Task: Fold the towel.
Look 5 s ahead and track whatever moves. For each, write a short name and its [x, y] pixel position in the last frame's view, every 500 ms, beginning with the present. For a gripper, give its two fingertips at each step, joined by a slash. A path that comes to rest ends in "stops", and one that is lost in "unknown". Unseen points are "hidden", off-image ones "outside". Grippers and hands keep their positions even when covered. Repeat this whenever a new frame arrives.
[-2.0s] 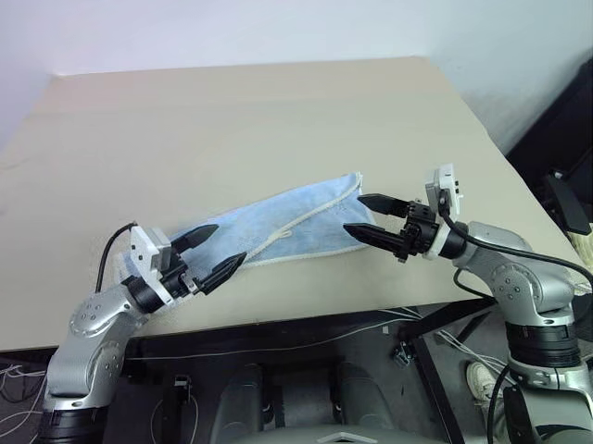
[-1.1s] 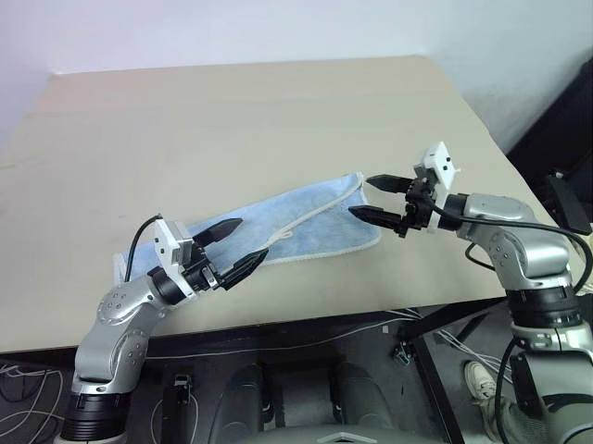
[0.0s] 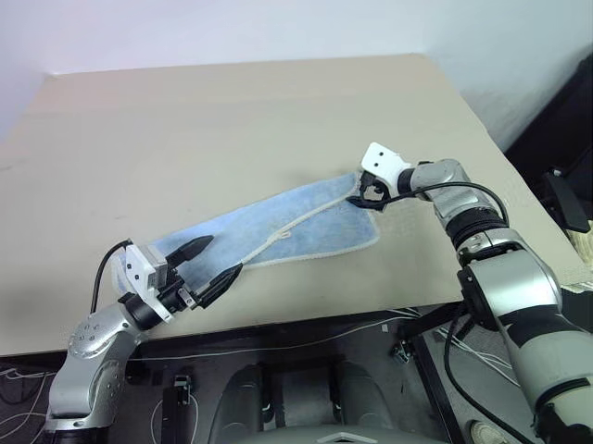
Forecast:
light blue towel: [252, 236] [247, 236] [247, 236] [247, 235] [258, 219] [264, 196] [267, 181] [268, 173] [268, 169] [272, 167] [280, 166]
left gripper: [214, 237]/[243, 264] [214, 228]/[244, 256] [221, 224]/[250, 254] [218, 220]/[248, 251] [221, 232]/[248, 263] [228, 226]/[254, 257] [229, 224]/[255, 258] [213, 223]/[242, 255] [216, 232]/[244, 262] [226, 241]/[246, 263] [225, 243]/[232, 249]
right gripper: [359, 176]/[346, 198] [356, 176]/[346, 192] [336, 180]/[331, 186] [329, 172]/[327, 176] [325, 125]/[324, 130] [347, 82]/[345, 88] [359, 52]/[357, 58] [359, 35]/[355, 42] [357, 28]/[354, 36] [361, 31]/[357, 38] [373, 36]/[368, 42]

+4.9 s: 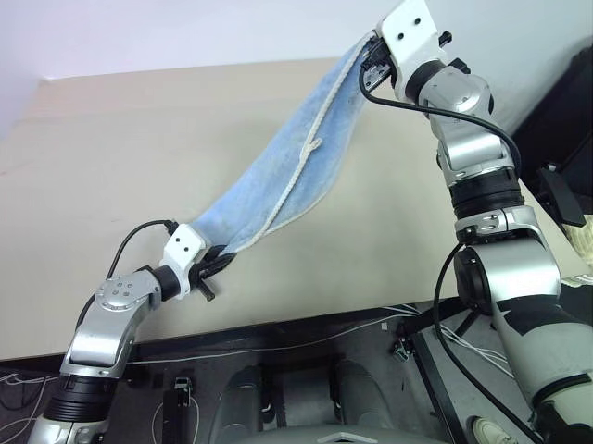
light blue towel: [278, 165] [287, 169] [287, 173] [286, 171] [280, 88] [263, 152] [262, 199] [266, 232] [265, 243] [265, 239] [265, 237]
left gripper: [228, 245]/[236, 253] [214, 233]/[217, 236] [192, 212]/[194, 215] [189, 190]/[191, 193] [146, 71]/[148, 75] [136, 160]/[138, 163] [133, 218]/[134, 220] [128, 252]/[130, 254] [132, 249]/[134, 252] [144, 240]/[148, 243] [138, 225]/[154, 237]
right gripper: [372, 34]/[367, 41] [379, 41]/[374, 47] [385, 41]/[381, 47] [392, 47]/[387, 53] [425, 14]/[421, 20] [402, 119]/[399, 125] [399, 194]/[397, 200] [406, 252]/[404, 259] [397, 235]/[394, 241] [379, 210]/[377, 216] [373, 186]/[364, 210]

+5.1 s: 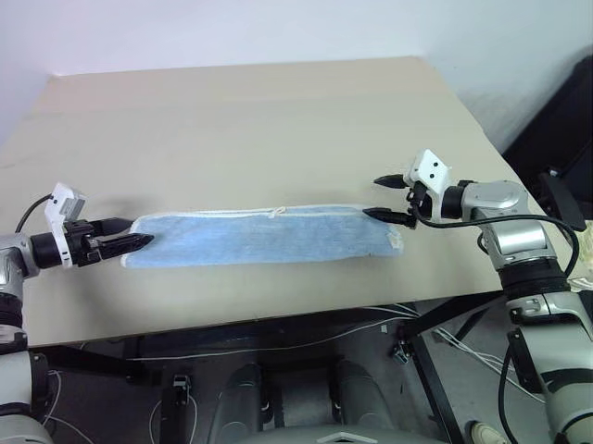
light blue towel: [265, 237] [265, 237] [265, 237] [265, 237] [265, 237] [265, 237] [265, 238] [281, 237] [271, 237] [254, 238] [251, 239]
left gripper: [134, 222]/[154, 237] [139, 172]/[162, 192] [236, 197]/[257, 220] [272, 212]/[292, 235] [278, 216]/[299, 239] [279, 216]/[300, 241] [277, 215]/[299, 239] [274, 209]/[296, 233] [270, 205]/[293, 228] [224, 185]/[251, 202] [214, 182]/[241, 196]
right gripper: [373, 181]/[362, 211] [399, 177]/[382, 194] [404, 217]/[398, 217] [404, 237]/[398, 229] [391, 249]/[382, 233] [389, 249]/[379, 227] [390, 242]/[385, 232] [410, 234]/[408, 230] [360, 197]/[358, 193] [299, 237]/[296, 235] [284, 252]/[281, 254]

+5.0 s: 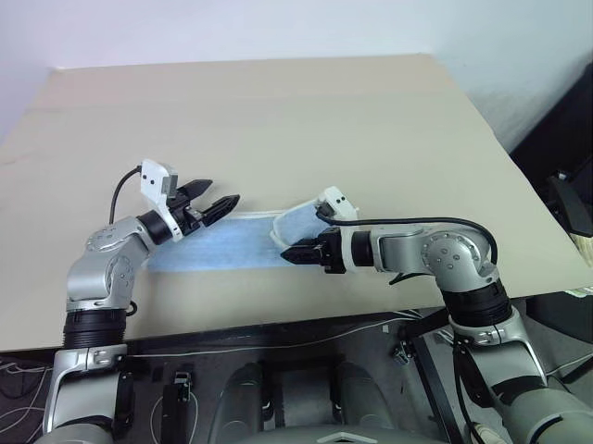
light blue towel: [251, 239] [251, 239] [251, 239] [251, 239] [247, 239] [245, 241] [245, 241] [245, 241] [250, 241] [259, 240] [275, 235]
left gripper: [213, 181]/[240, 196] [264, 171]/[286, 189] [301, 200]/[303, 203] [307, 235]/[309, 239] [290, 237]/[292, 240] [221, 192]/[244, 203] [186, 218]/[204, 219] [164, 257]/[170, 247] [168, 253]/[171, 241] [188, 237]/[190, 231] [223, 218]/[226, 214]
right gripper: [283, 253]/[280, 255] [318, 199]/[310, 207] [326, 194]/[324, 197] [314, 197]/[311, 200] [300, 210]/[297, 213] [306, 177]/[285, 195] [299, 174]/[277, 203] [285, 182]/[269, 216] [287, 181]/[270, 216] [302, 172]/[282, 203] [331, 155]/[305, 181]

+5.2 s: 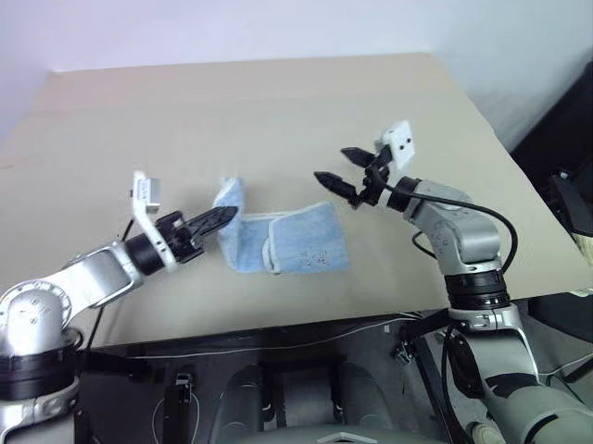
light blue towel: [281, 233] [295, 233] [300, 235] [299, 236] [300, 237] [302, 238] [301, 238] [300, 237] [295, 241] [294, 239] [331, 223]
left gripper: [234, 212]/[238, 208] [301, 215]/[304, 212] [318, 225]/[324, 220] [282, 207]/[289, 208] [268, 211]/[274, 216] [282, 237]/[285, 240] [282, 237]/[290, 247] [252, 225]/[266, 243] [235, 224]/[248, 242] stops
right gripper: [340, 150]/[313, 173] [386, 150]/[352, 164] [401, 156]/[365, 167] [357, 159]/[337, 166] [317, 183]/[310, 188] [303, 221]/[300, 225] [312, 221]/[303, 228] [334, 219]/[325, 223] [322, 242]/[316, 240] [314, 243]/[309, 241] [348, 228]/[346, 224]

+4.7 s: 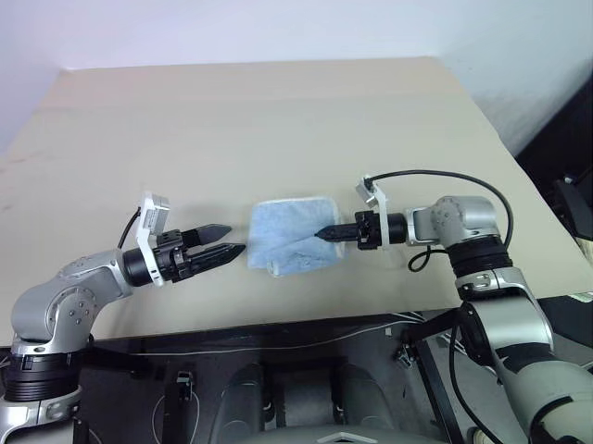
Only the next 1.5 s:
light blue towel: [296, 236] [355, 215] [415, 193] [450, 181]
left gripper: [232, 228]/[246, 246] [239, 228]/[254, 245] [246, 228]/[261, 243] [251, 228]/[266, 242]
right gripper: [318, 236]/[314, 234] [368, 222]/[367, 218] [418, 209]/[420, 201] [448, 204]/[454, 185]

